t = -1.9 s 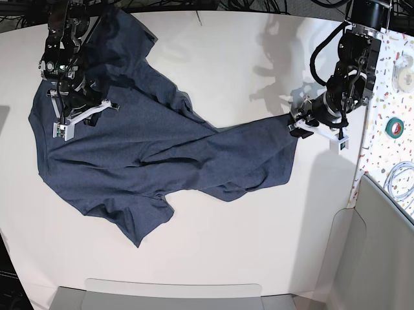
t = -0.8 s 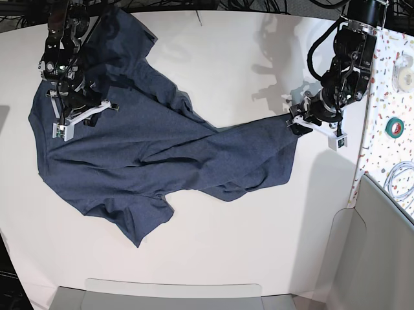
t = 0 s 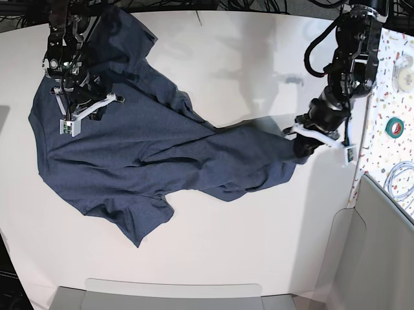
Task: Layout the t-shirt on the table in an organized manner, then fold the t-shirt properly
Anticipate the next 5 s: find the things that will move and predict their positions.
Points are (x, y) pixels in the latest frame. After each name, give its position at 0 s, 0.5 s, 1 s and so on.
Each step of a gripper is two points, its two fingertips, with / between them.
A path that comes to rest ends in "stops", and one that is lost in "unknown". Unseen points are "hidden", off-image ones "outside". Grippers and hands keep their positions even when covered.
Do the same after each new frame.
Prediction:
navy blue t-shirt: (142, 137) (147, 135) (149, 132) (149, 132) (152, 131) (154, 127) (155, 123) (155, 121) (153, 119) (151, 122) (149, 124)
robot's left gripper: (291, 152)/(290, 153) (315, 127)/(314, 127) (302, 107)/(301, 107) (300, 111)/(299, 111) (302, 125)/(301, 126) (311, 170)/(310, 170) (307, 219)/(306, 220) (312, 206)/(306, 211) (338, 183)/(327, 196) (331, 142)/(323, 149) (328, 117)/(326, 118)
robot's right gripper: (103, 112)/(103, 112) (102, 113)/(102, 113) (108, 121)/(108, 121) (170, 123)/(170, 123) (189, 100)/(189, 100) (181, 75)/(181, 75) (170, 60)/(170, 60) (166, 58)/(166, 58) (147, 102)/(147, 102) (165, 160)/(165, 160) (153, 167)/(153, 167)

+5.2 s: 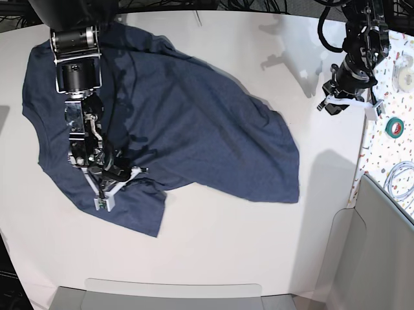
navy blue t-shirt: (148, 125) (141, 128) (135, 131) (131, 132) stops
robot's left gripper: (327, 110)/(325, 112) (319, 102)/(315, 105) (286, 122)/(275, 132) (272, 131)/(264, 144) (254, 133)/(246, 143) (257, 133)/(252, 141) (271, 137)/(267, 145) (276, 136)/(272, 144) (267, 134)/(263, 142) (261, 133)/(258, 139) (260, 134)/(258, 138)
robot's right gripper: (131, 174)/(131, 174) (111, 186)/(111, 186) (128, 189)/(128, 189) (129, 185)/(129, 185) (129, 185)/(129, 185) (130, 180)/(130, 180) stops

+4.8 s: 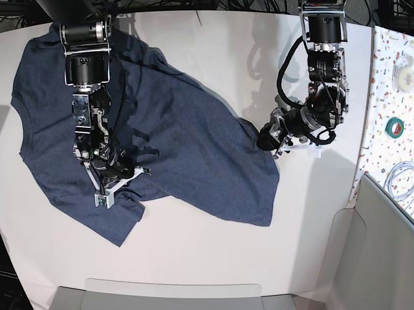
robot's left gripper: (261, 133)/(257, 139) (263, 136)/(263, 136) (294, 147)/(294, 147) (292, 124)/(286, 129) (279, 103)/(270, 106) (268, 119)/(256, 116) (261, 138)/(253, 136) (255, 139)/(255, 138) (265, 144)/(264, 144) (285, 114)/(274, 111) (261, 118)/(247, 113)

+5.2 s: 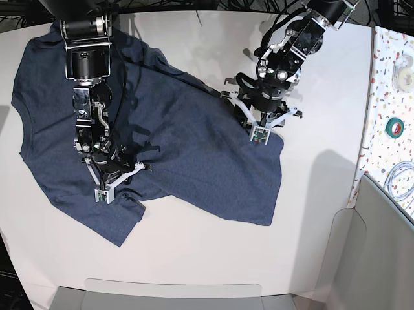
robot's left gripper: (256, 121)/(241, 117) (251, 130)/(237, 125) (249, 132)/(249, 132) (281, 124)/(281, 123) (270, 123)/(252, 121) (272, 141)/(254, 140) (259, 139)/(253, 138) (239, 130)/(233, 128) (213, 148)/(207, 146) (210, 158)/(200, 155) (248, 144)/(236, 140)

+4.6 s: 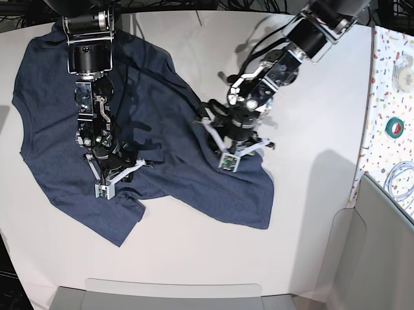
robot's left gripper: (226, 157)/(214, 153) (251, 143)/(239, 141) (261, 150)/(244, 147) (246, 150)/(226, 145) (249, 166)/(229, 162) (251, 167)/(229, 163) (258, 175)/(236, 173) (215, 162)/(214, 162) (270, 181)/(270, 181) (272, 173)/(254, 172) (268, 182)/(250, 180)
robot's right gripper: (134, 168)/(134, 168) (134, 168)/(134, 168) (137, 167)/(137, 167) (137, 167)/(137, 167) (138, 167)/(138, 167) (148, 166)/(148, 166) (147, 164)/(147, 164) (146, 163)/(146, 163) stops

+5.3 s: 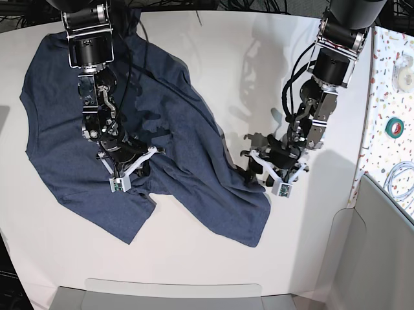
navy blue t-shirt: (132, 134) (132, 134) (133, 134) (137, 132) (142, 130) (144, 127) (144, 124) (145, 119) (145, 114) (133, 115) (133, 115)
robot's left gripper: (259, 180)/(242, 176) (243, 175)/(226, 168) (239, 174)/(239, 173) (258, 161)/(258, 161) (287, 153)/(286, 152) (299, 156)/(298, 156) (299, 115)/(299, 115) (328, 132)/(326, 130) (327, 121)/(318, 113) (323, 129)/(304, 123) (305, 147)/(285, 144)
robot's right gripper: (148, 160)/(148, 160) (147, 159)/(147, 159) (147, 159)/(147, 159) (147, 159)/(147, 159) (144, 157)/(144, 157) (144, 157)/(144, 157) (141, 156)/(141, 156) (138, 157)/(138, 157) (109, 159)/(109, 159) (107, 172)/(107, 172) (117, 174)/(106, 173)

